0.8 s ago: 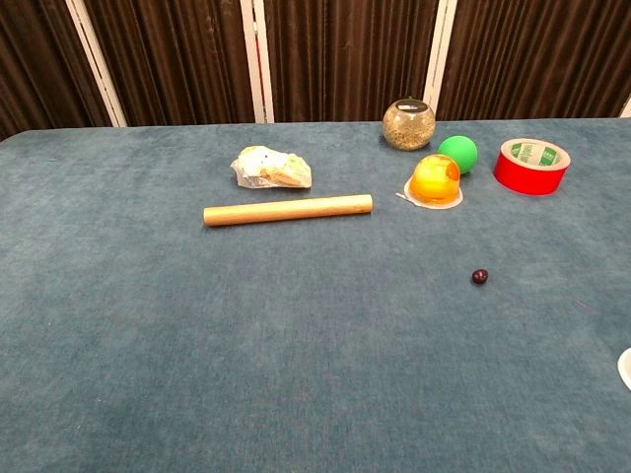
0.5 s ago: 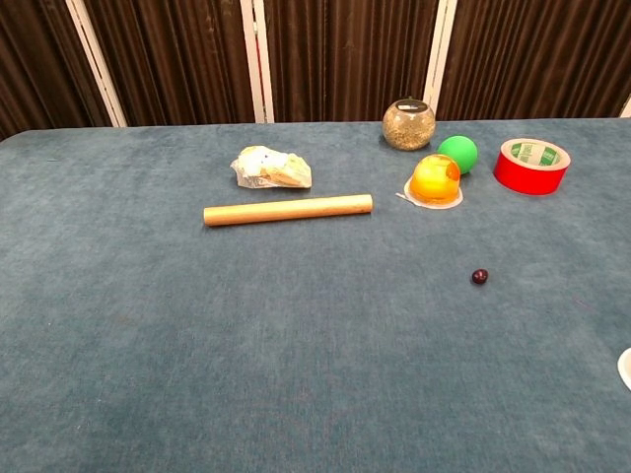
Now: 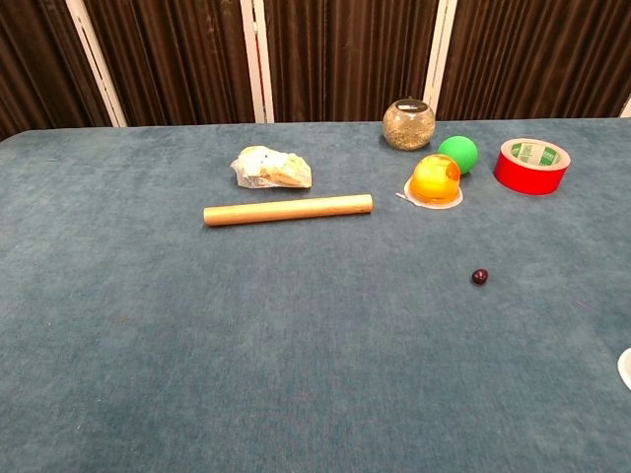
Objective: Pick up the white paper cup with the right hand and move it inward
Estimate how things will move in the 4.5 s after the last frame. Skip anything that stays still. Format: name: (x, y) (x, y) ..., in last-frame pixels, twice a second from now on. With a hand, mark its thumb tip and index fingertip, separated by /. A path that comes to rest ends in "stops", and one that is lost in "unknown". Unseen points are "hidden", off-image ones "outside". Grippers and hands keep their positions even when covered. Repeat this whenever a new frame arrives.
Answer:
white paper cup with leaf print: (627, 369) (627, 369) (627, 369) (627, 372) (623, 351) (582, 256) (529, 257) (496, 258) (480, 258) (480, 258)
white and black right robot hand: outside outside outside outside outside (598, 266)/(566, 229) (537, 267)/(512, 233) (502, 267)/(480, 234) (516, 285)/(469, 204) outside

